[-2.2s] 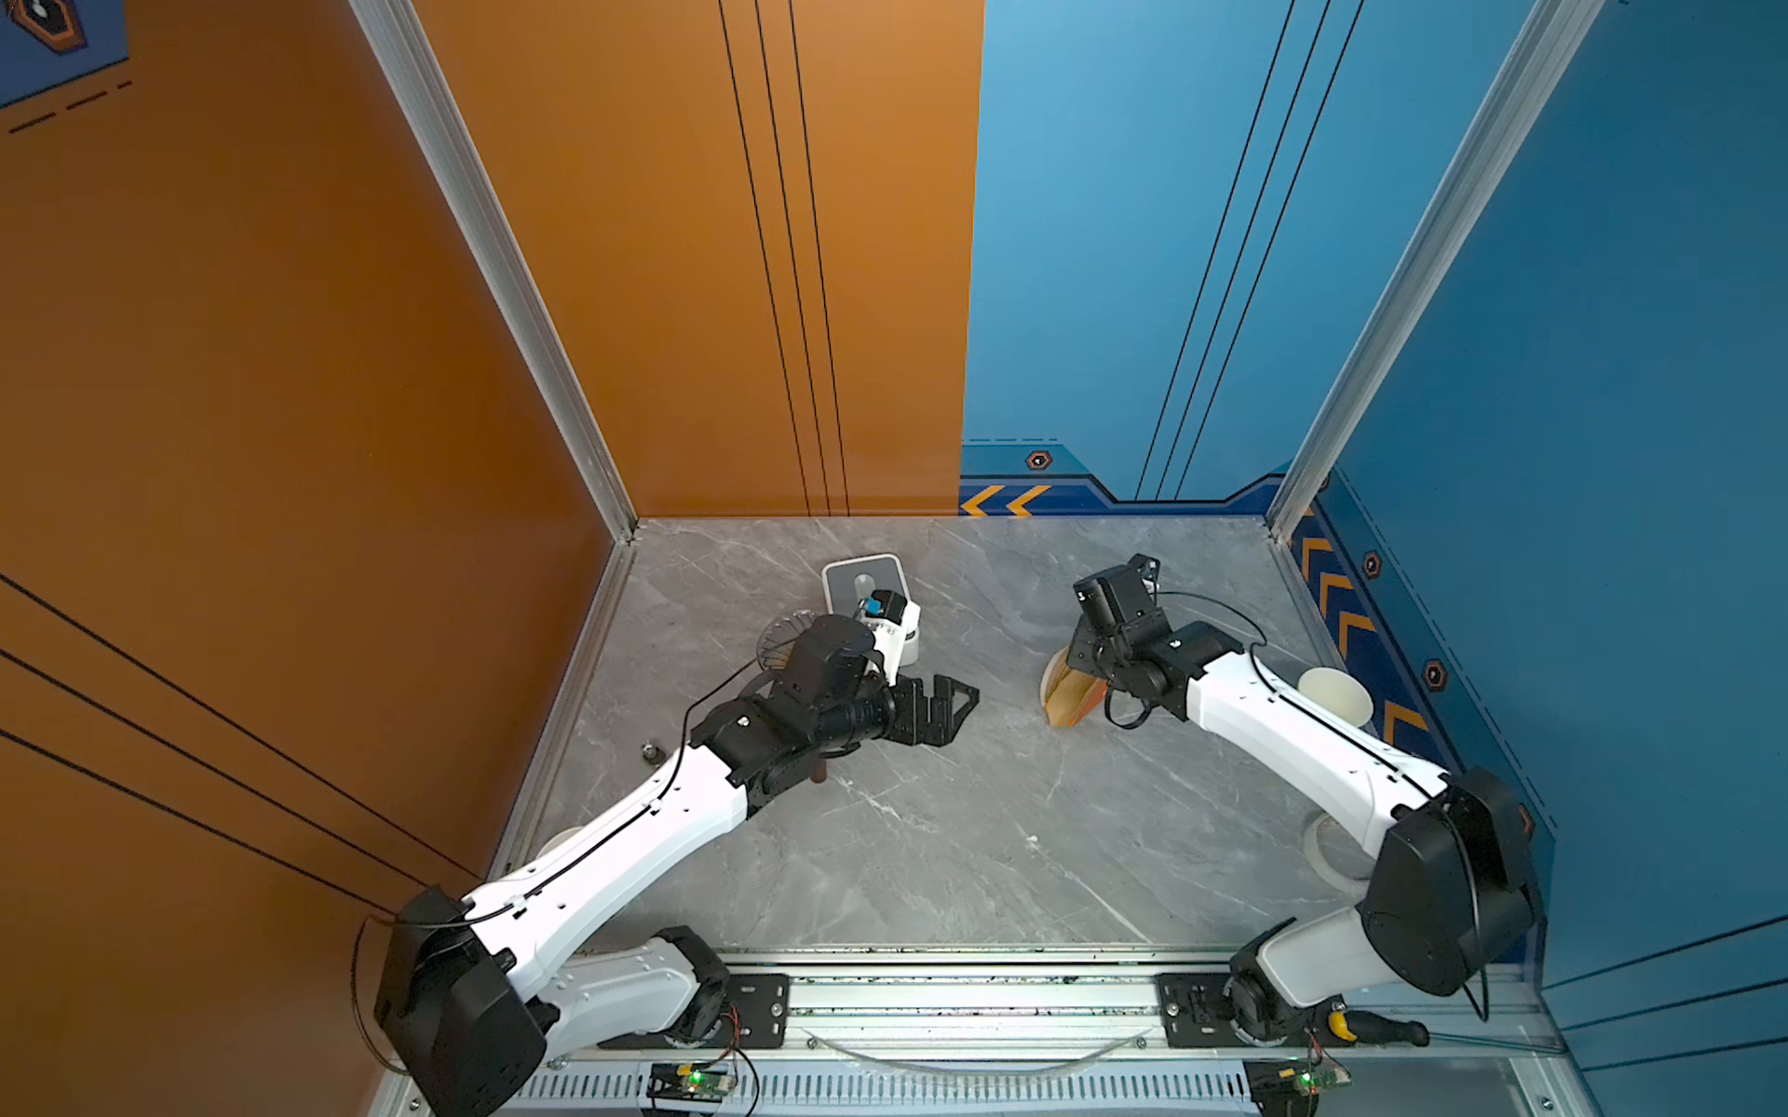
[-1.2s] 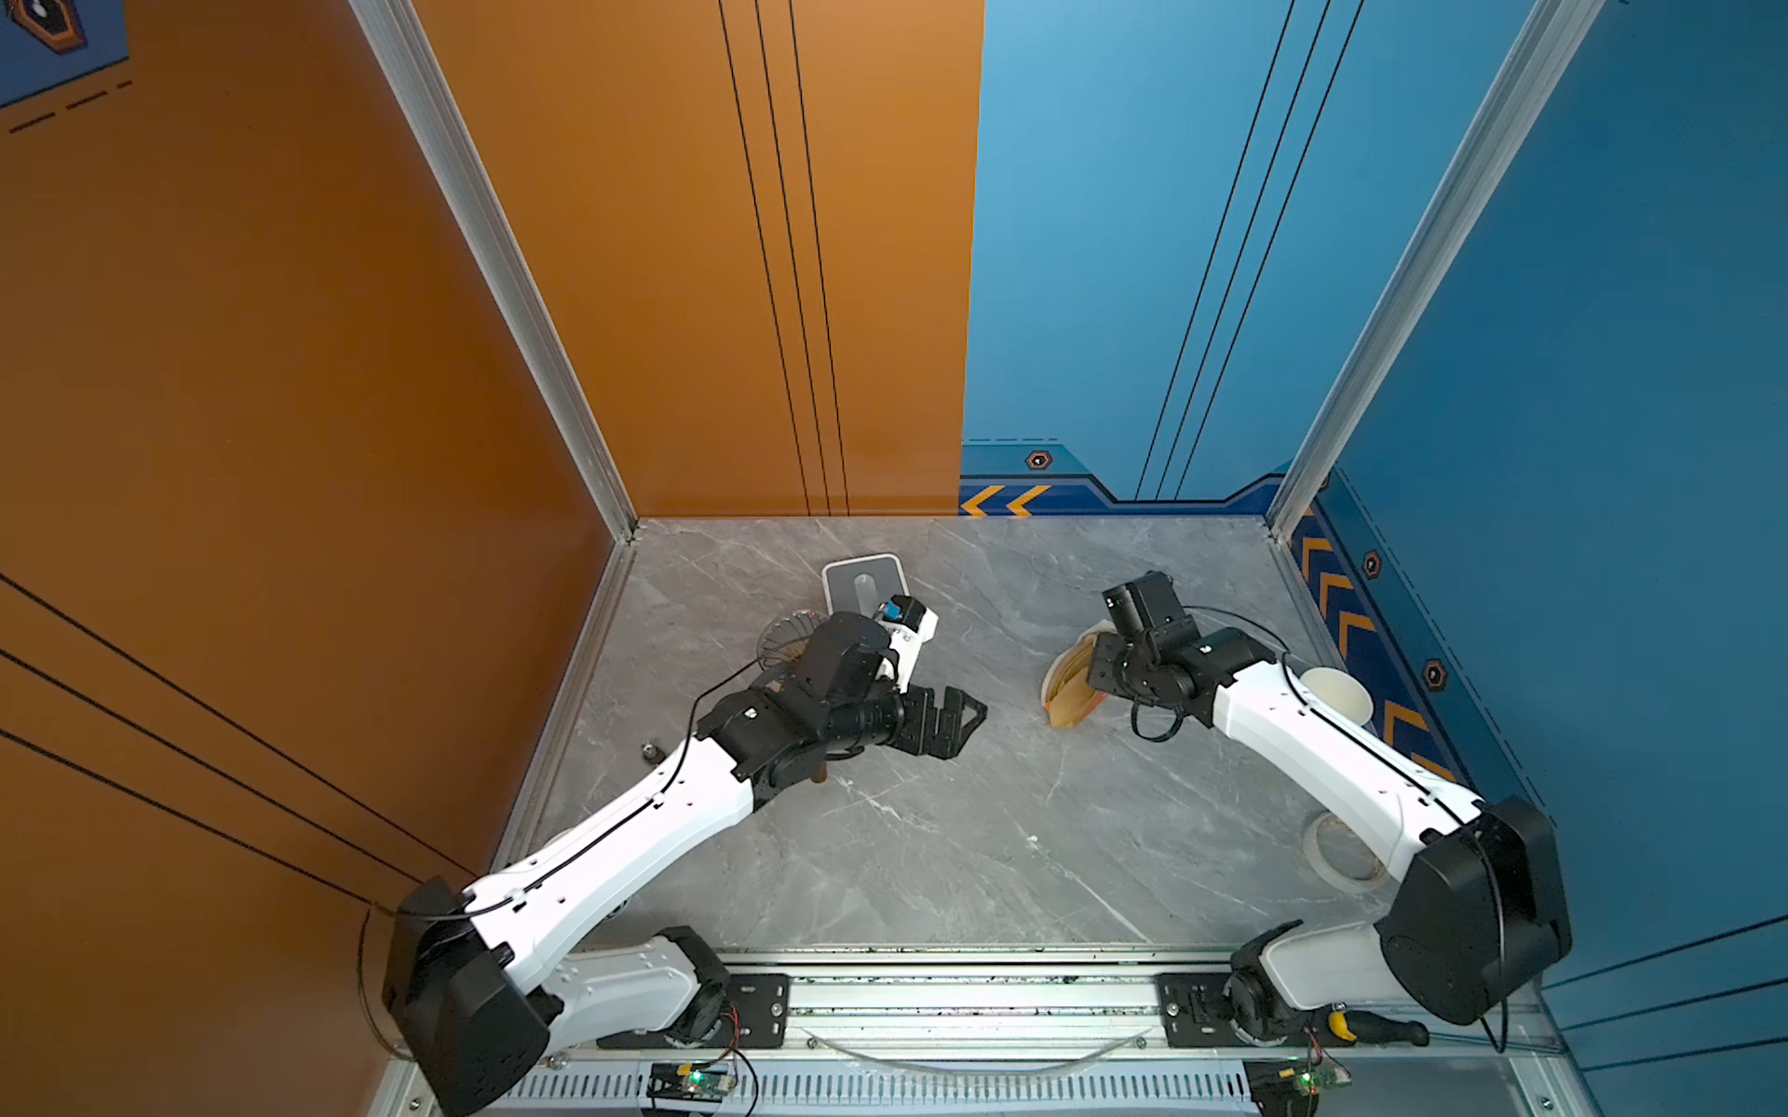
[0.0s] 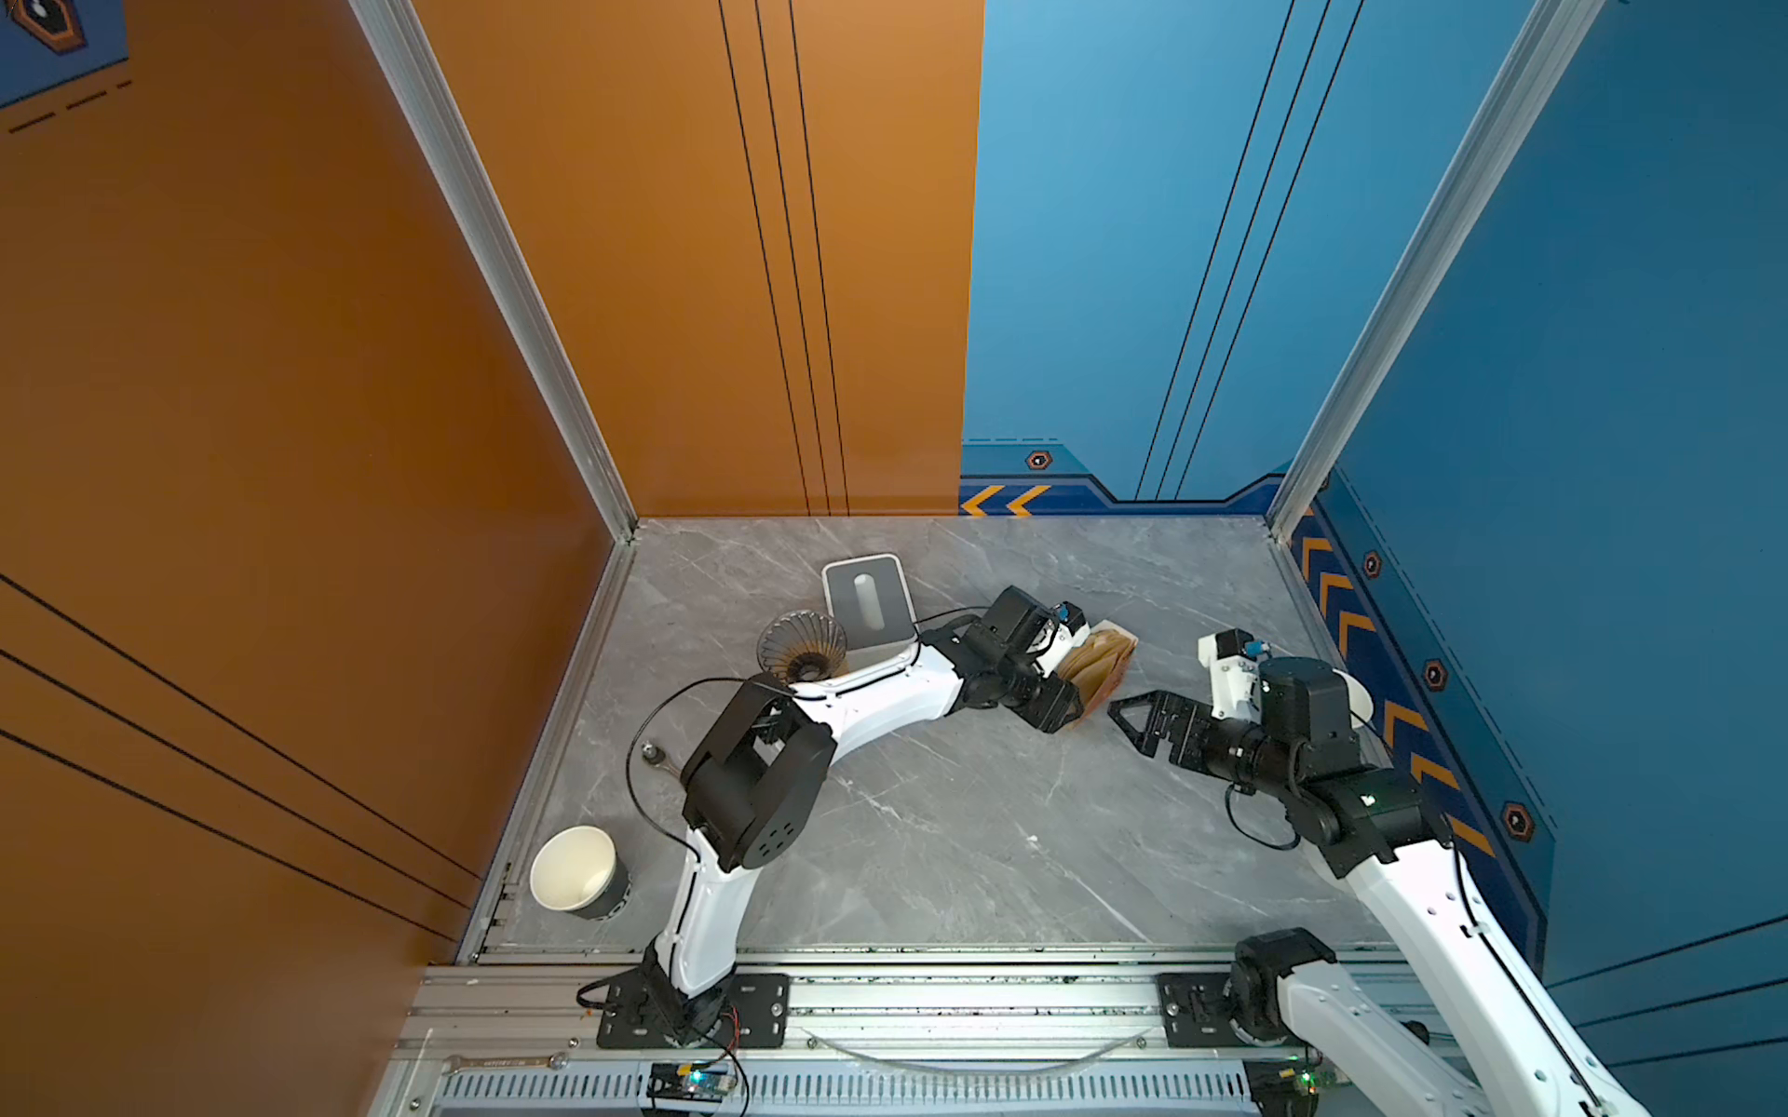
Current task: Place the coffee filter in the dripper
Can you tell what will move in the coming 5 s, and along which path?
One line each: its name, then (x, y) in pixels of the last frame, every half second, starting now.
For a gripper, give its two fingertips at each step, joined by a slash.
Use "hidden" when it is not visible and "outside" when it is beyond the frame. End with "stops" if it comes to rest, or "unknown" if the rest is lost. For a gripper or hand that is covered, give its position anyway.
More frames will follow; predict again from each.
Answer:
brown paper coffee filter: (1090, 670) (1092, 670) (1092, 670) (1092, 670) (1087, 665) (1083, 661) (1023, 616) (908, 580) (843, 584) stops
robot's left gripper: (1052, 687)/(1081, 706) (1061, 684)/(1080, 697) (1063, 688)/(1071, 694) (1066, 689)/(1066, 689) (1071, 683)/(1071, 683) (1062, 665)/(1062, 665) (1017, 627)/(1017, 627) (887, 596)/(887, 596) (829, 614)/(829, 614) stops
robot's right gripper: (1114, 709)/(1169, 727) (1115, 710)/(1170, 728) (1117, 709)/(1171, 727) (1117, 709)/(1172, 728) (1132, 707)/(1180, 726) (1147, 708)/(1174, 721) (1090, 664)/(1114, 669) (975, 592)/(997, 591) (868, 596)/(886, 590) (857, 602)/(873, 595) (851, 602)/(865, 596)

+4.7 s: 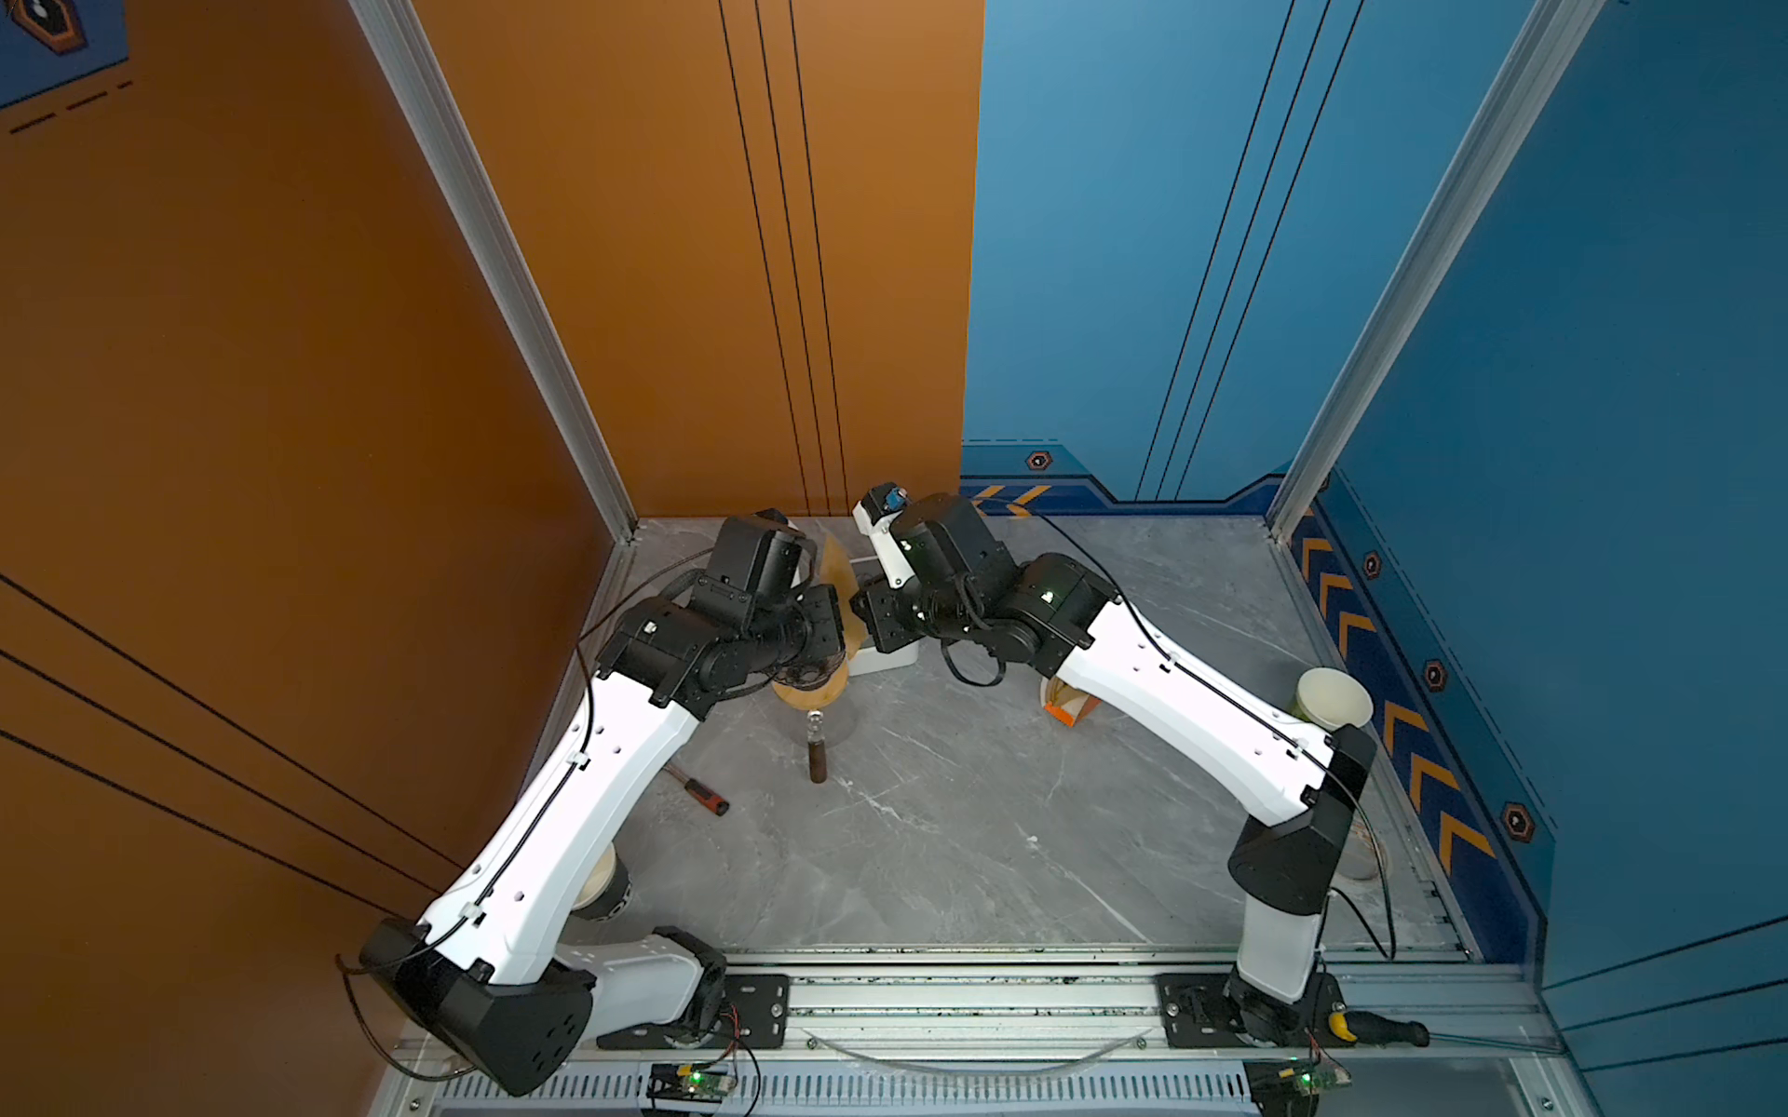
brown paper coffee filter: (835, 589) (838, 592) (838, 598) (838, 599) (836, 599) (831, 598) (822, 600) (812, 614) stops
robot's left gripper: (831, 620)/(831, 620) (832, 621)/(832, 621) (833, 626)/(833, 626) (811, 618)/(836, 609) (822, 610)/(842, 603) (825, 614)/(835, 611) (796, 615)/(802, 612) (786, 622)/(791, 621) stops
robot's right gripper: (855, 603)/(871, 597) (852, 597)/(864, 592) (859, 596)/(861, 595) (858, 597)/(860, 596) (857, 597)/(860, 596) (854, 590)/(857, 589) (843, 596)/(845, 595) (838, 602)/(841, 602) stops

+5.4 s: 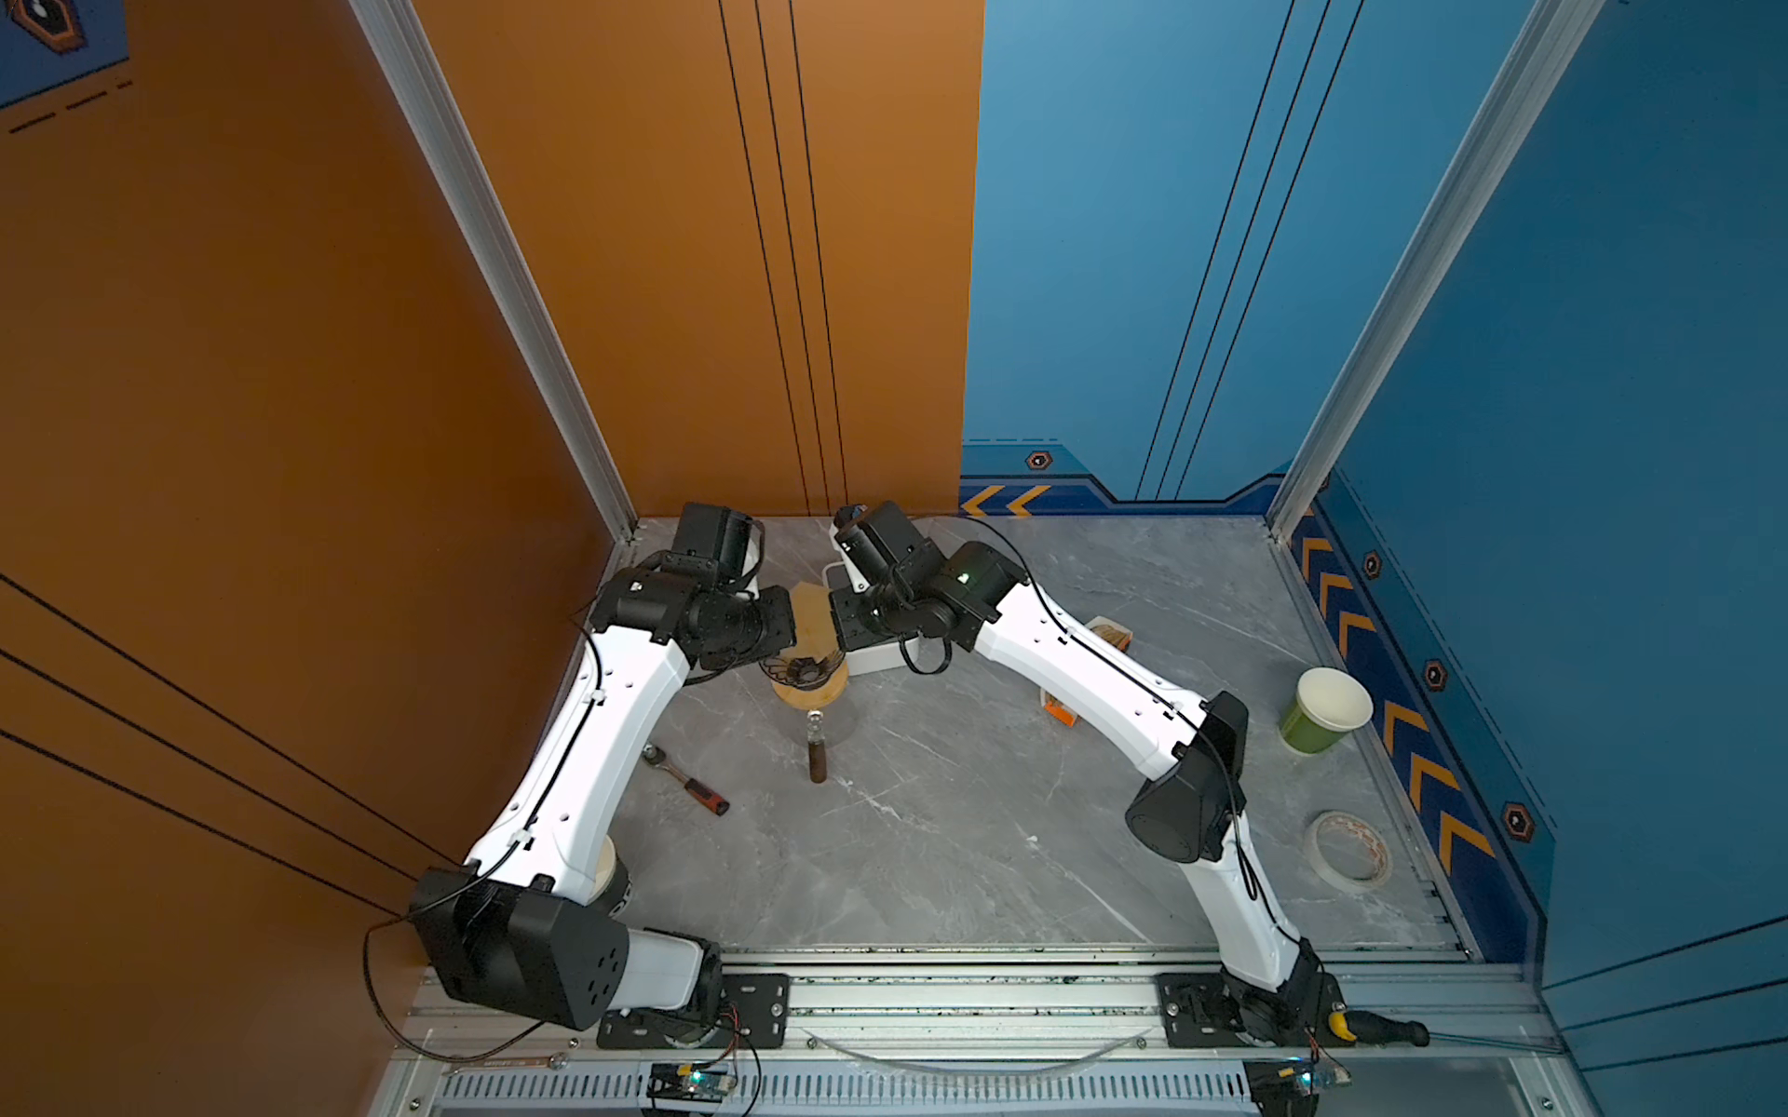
robot's left gripper: (781, 632)/(782, 632) (782, 636)/(782, 636) (785, 637)/(785, 637) (788, 639)/(788, 639) (786, 641)/(792, 638) (775, 624)/(790, 617) (808, 605)/(816, 603) (829, 609)/(829, 609) (825, 615)/(826, 615) (812, 626)/(812, 626) (801, 647)/(801, 647)
robot's right gripper: (845, 616)/(847, 616) (850, 616)/(852, 616) (842, 616)/(852, 613) (838, 619)/(851, 615) (837, 627)/(849, 624) (845, 625)/(856, 621) (868, 635)/(891, 625) (869, 662)/(936, 633) (886, 673)/(949, 639) stops

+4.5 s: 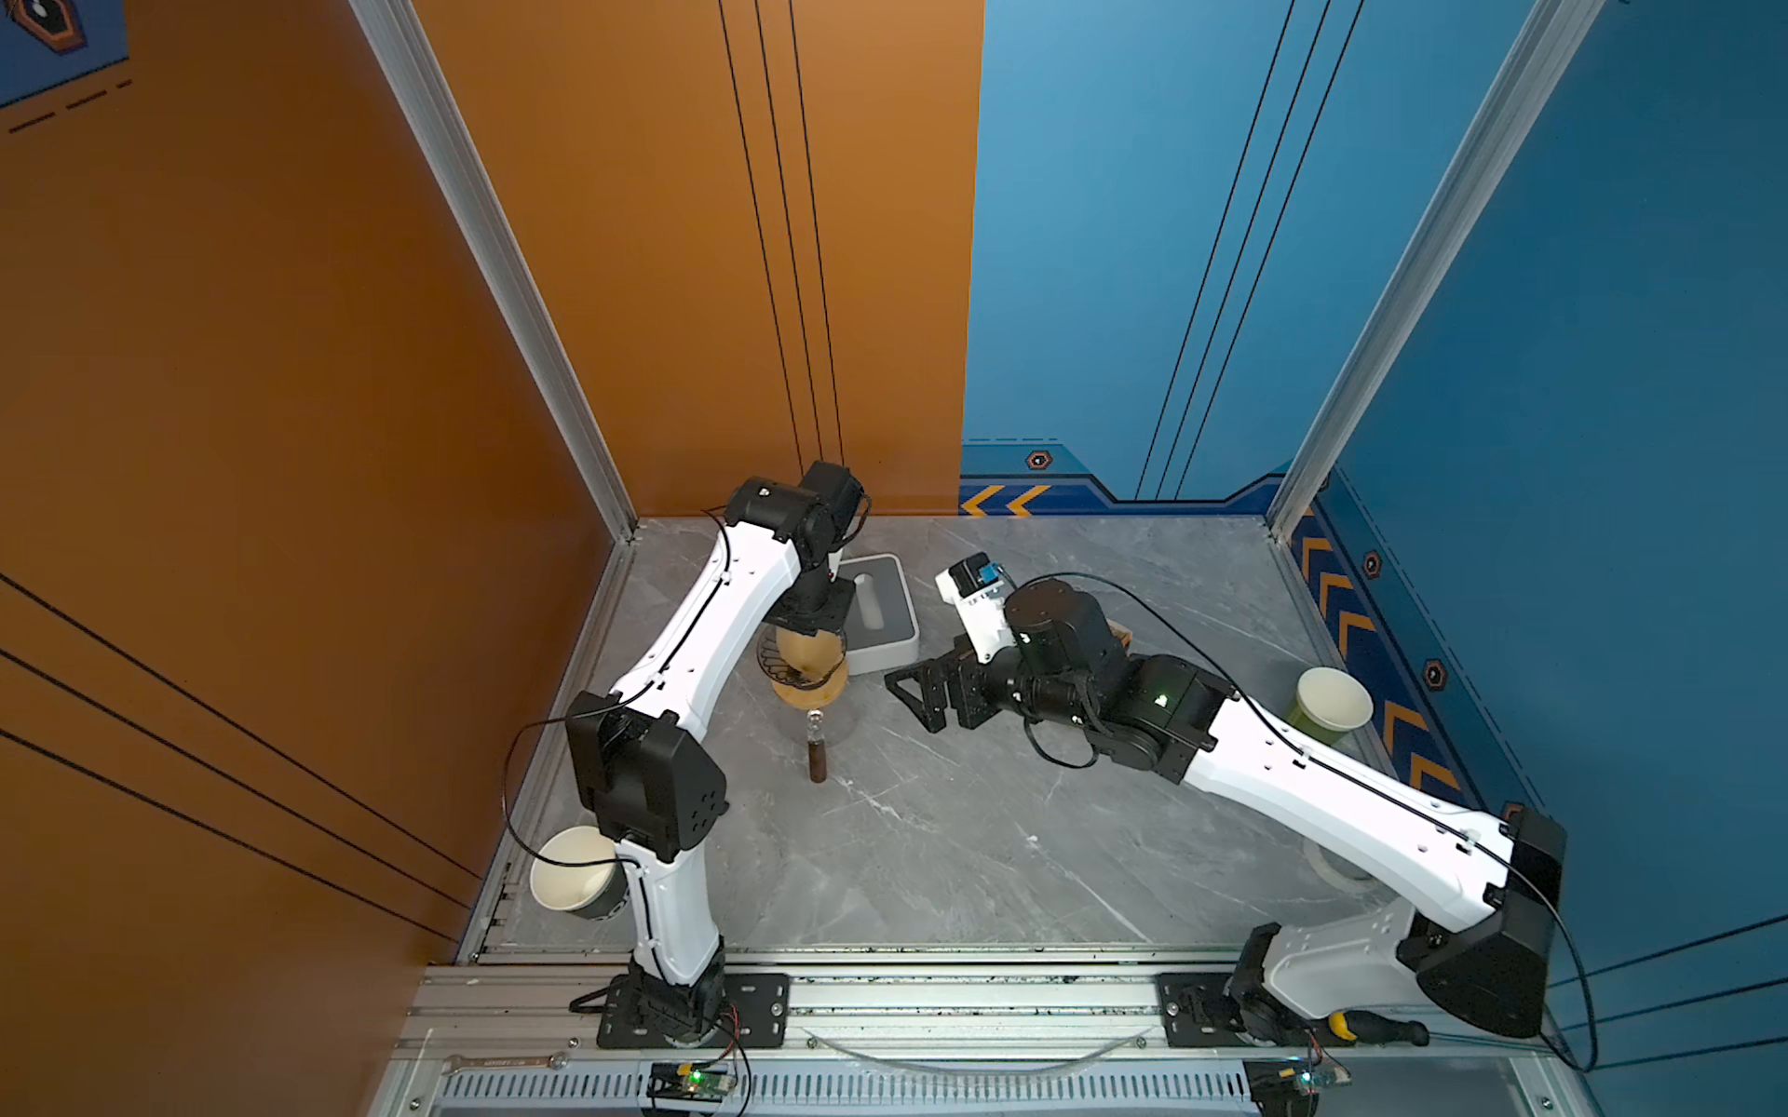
robot's left gripper: (812, 626)/(812, 626) (801, 647)/(801, 647) (802, 657)/(802, 657) (808, 656)/(808, 656) stops

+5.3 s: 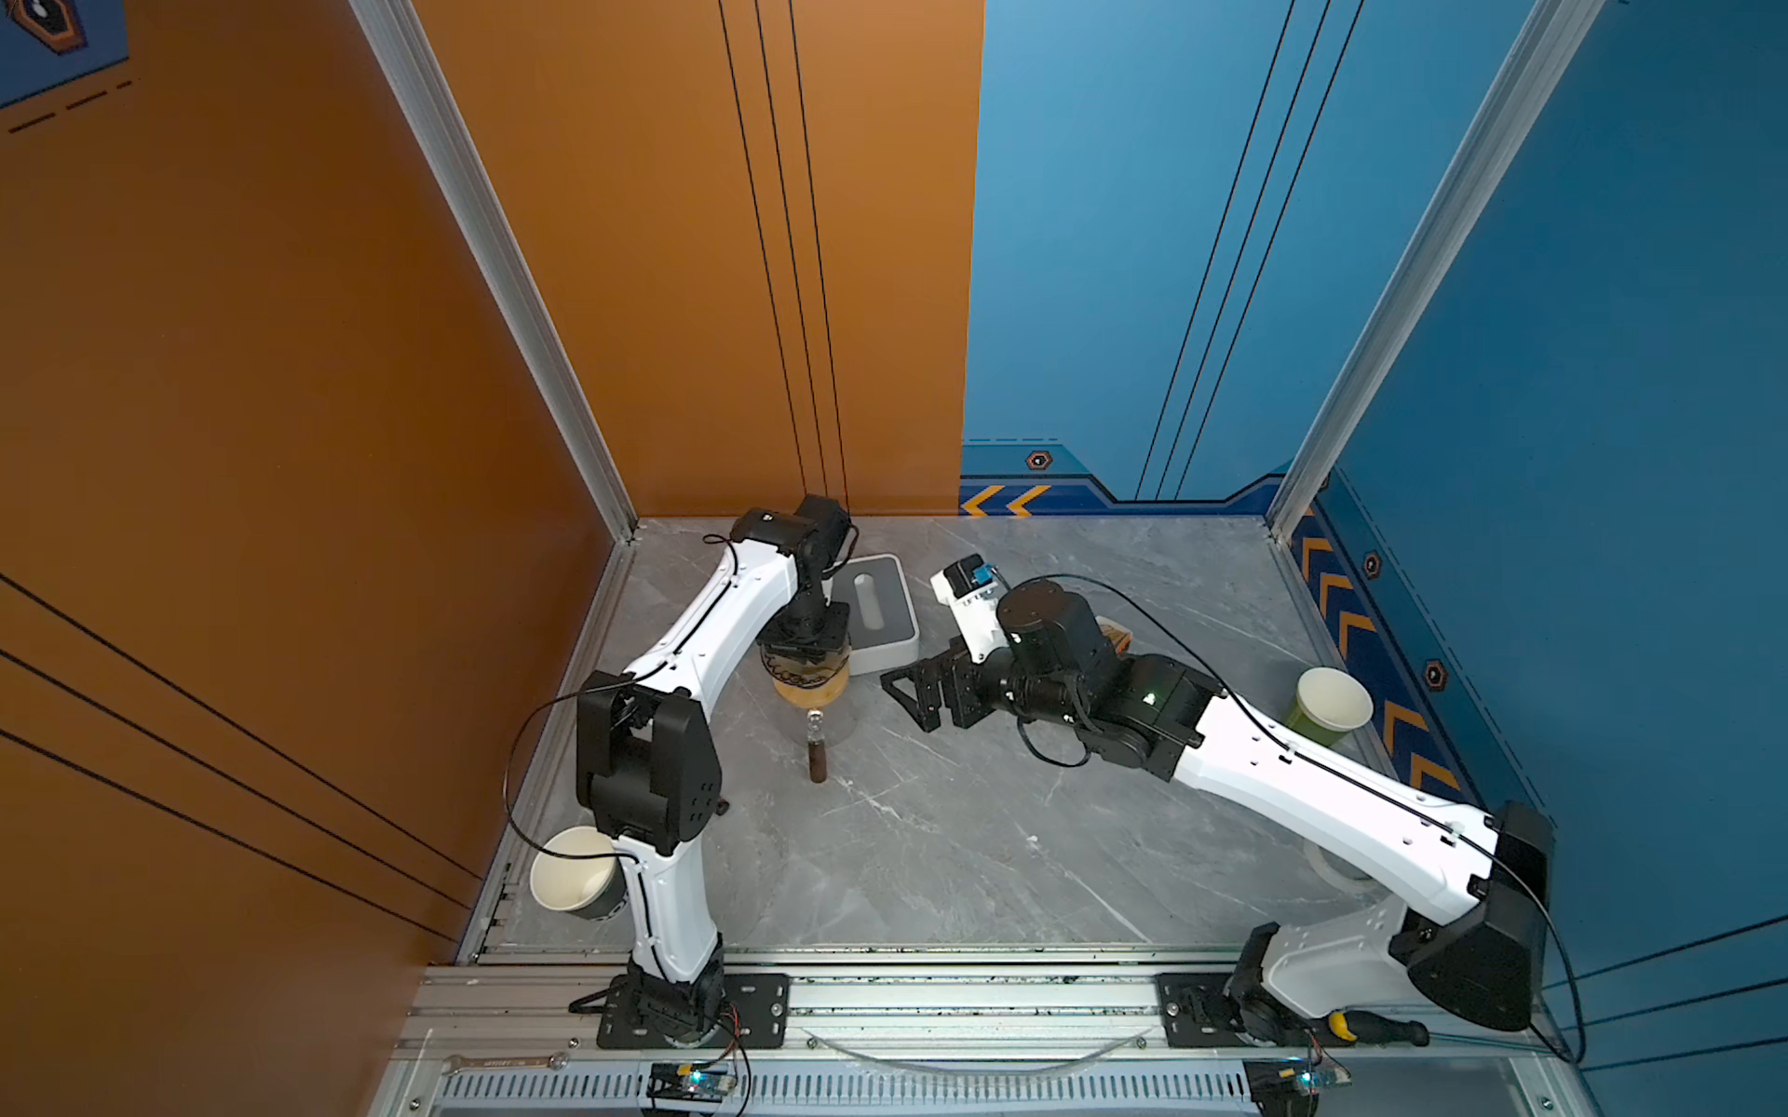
robot's left gripper: (809, 653)/(818, 654) (809, 651)/(815, 651) (810, 640)/(810, 640) (795, 618)/(795, 618) (780, 623)/(781, 623) (788, 632)/(788, 632) (780, 643)/(780, 643) (776, 648)/(776, 648) (776, 646)/(776, 646) (779, 630)/(779, 630) (779, 630)/(779, 630)
robot's right gripper: (887, 679)/(950, 646) (885, 679)/(948, 647) (883, 676)/(941, 647) (876, 641)/(897, 635) (854, 633)/(855, 633) (841, 621)/(842, 620) (837, 634)/(839, 634) (832, 634)/(834, 634) (829, 624)/(831, 623) (813, 624)/(815, 623) (808, 662)/(810, 661)

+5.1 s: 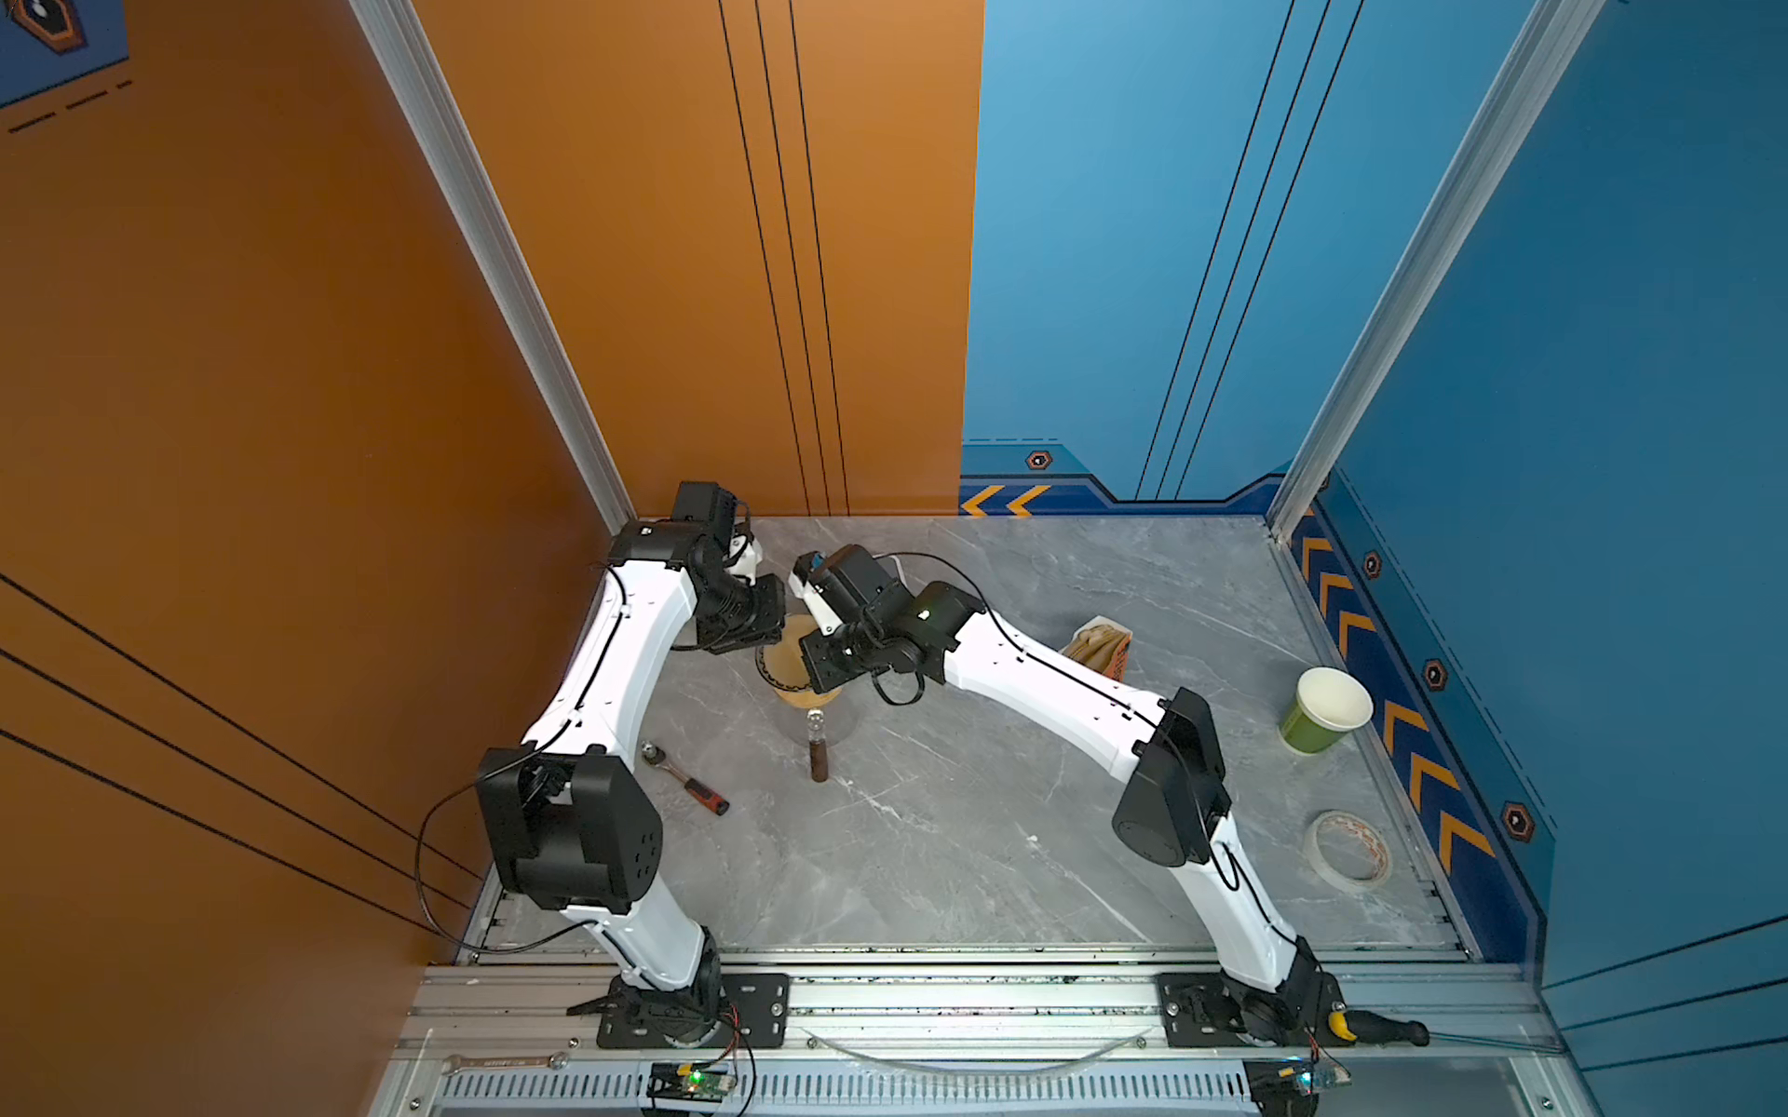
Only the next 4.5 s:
robot's left gripper: (779, 631)/(779, 630) (779, 636)/(779, 636) (779, 635)/(779, 635) (780, 633)/(780, 633) (781, 618)/(784, 617) (757, 604)/(774, 598) (721, 648)/(756, 629) (731, 652)/(759, 629) (740, 657)/(765, 636) (760, 652)/(773, 642)
robot's right gripper: (809, 661)/(811, 660) (813, 661)/(815, 660) (810, 671)/(812, 670) (810, 670)/(812, 669) (800, 655)/(801, 654) (801, 639)/(806, 636) (838, 625)/(866, 613) (826, 617)/(854, 610) (826, 634)/(846, 630) (827, 631)/(837, 629)

